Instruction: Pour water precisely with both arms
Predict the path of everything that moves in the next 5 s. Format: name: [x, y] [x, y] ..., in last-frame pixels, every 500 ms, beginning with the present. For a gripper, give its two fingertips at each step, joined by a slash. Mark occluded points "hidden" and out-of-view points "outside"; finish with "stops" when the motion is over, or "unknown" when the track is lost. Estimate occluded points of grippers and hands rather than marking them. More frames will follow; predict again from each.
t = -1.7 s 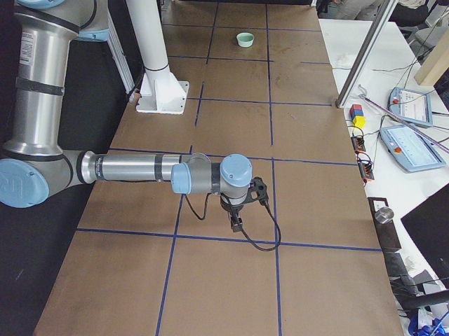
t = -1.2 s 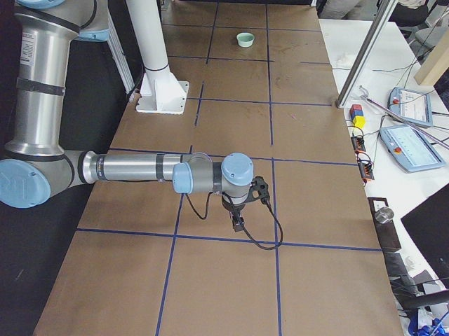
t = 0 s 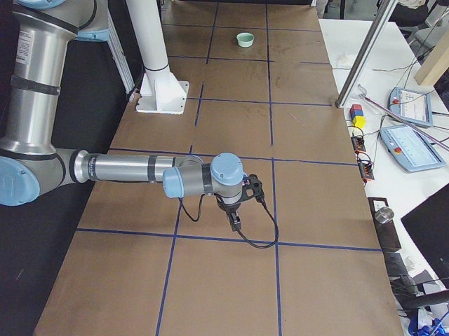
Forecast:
pale green bowl: [245, 40] [245, 40] [245, 40] [245, 40] [244, 40] [244, 40] [248, 43] [252, 46] [247, 62] [243, 80] [239, 93]
robot's left gripper: outside/[244, 1] [248, 7]/[247, 12] [251, 20]/[250, 25] [248, 28]/[247, 33] [246, 33]/[245, 37] [246, 37]/[246, 38] [248, 37]/[248, 37] [253, 43]/[253, 43] [249, 59]/[249, 60] [243, 78]/[243, 78] [240, 89]/[240, 89]

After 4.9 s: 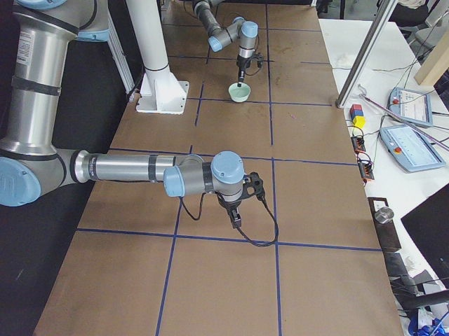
robot's left gripper: [240, 87]/[240, 87] [239, 91]/[239, 91] [239, 91]/[239, 93] [242, 85]/[242, 90] [242, 76]/[242, 82] [242, 69]/[243, 74] [244, 65]/[244, 70] [245, 63]/[245, 68] [245, 61]/[246, 66] stops
robot's right gripper: [228, 200]/[235, 222] [228, 198]/[235, 221] [229, 195]/[236, 217] [233, 184]/[238, 206] [231, 173]/[234, 194] [225, 168]/[228, 187] [224, 169]/[228, 187] [224, 169]/[227, 186] [226, 170]/[227, 187] [226, 175]/[227, 191] [228, 172]/[228, 188]

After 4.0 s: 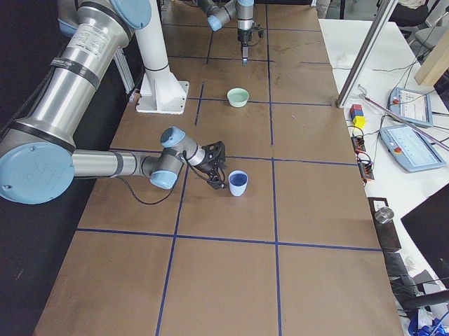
robot's right gripper: [226, 170]/[226, 187] [226, 175]/[227, 191] [228, 172]/[228, 188] [229, 173]/[228, 189] [230, 174]/[229, 191] [232, 175]/[231, 191] [232, 174]/[231, 190] [232, 177]/[232, 192] [232, 175]/[233, 190] [234, 176]/[235, 192] [236, 177]/[236, 192]

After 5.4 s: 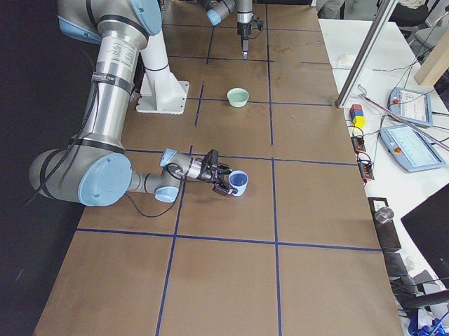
light blue cup: [238, 183] [238, 183] [239, 183] [241, 180] [244, 173] [246, 156] [243, 136] [241, 116] [239, 105] [238, 101] [238, 98]
robot's right gripper: [238, 177]/[238, 192] [239, 175]/[239, 191] [240, 178]/[240, 193] [243, 177]/[243, 190] [245, 169]/[246, 182] [249, 152]/[250, 164] [248, 133]/[250, 143] [243, 113]/[245, 121] [241, 100]/[243, 107] [239, 97]/[242, 101] [238, 98]/[241, 99]

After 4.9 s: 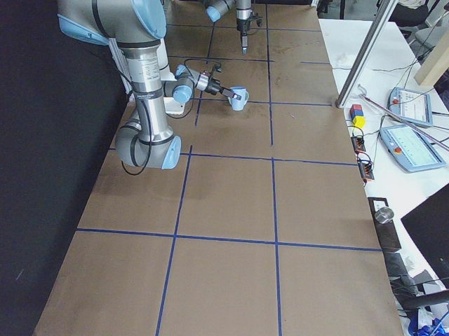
robot's right gripper: [238, 98]/[241, 100] [238, 96]/[242, 95] [239, 96]/[243, 92] [239, 96]/[244, 90] [239, 98]/[244, 91] [239, 100]/[244, 92] [239, 101]/[245, 92] [239, 102]/[245, 92] [240, 97]/[245, 89] [240, 95]/[245, 91] [238, 94]/[242, 96]

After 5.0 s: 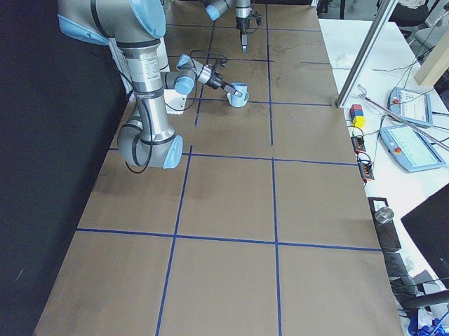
light blue cup: [239, 94] [239, 104] [239, 128] [239, 155] [240, 172] [241, 178] [242, 178] [243, 178] [246, 179] stops
robot's right gripper: [238, 94]/[242, 97] [239, 98]/[239, 107] [241, 124]/[240, 136] [242, 155]/[240, 169] [243, 172]/[241, 186] [243, 175]/[241, 190] [243, 174]/[241, 188] [247, 173]/[244, 187] [251, 174]/[249, 188] stops

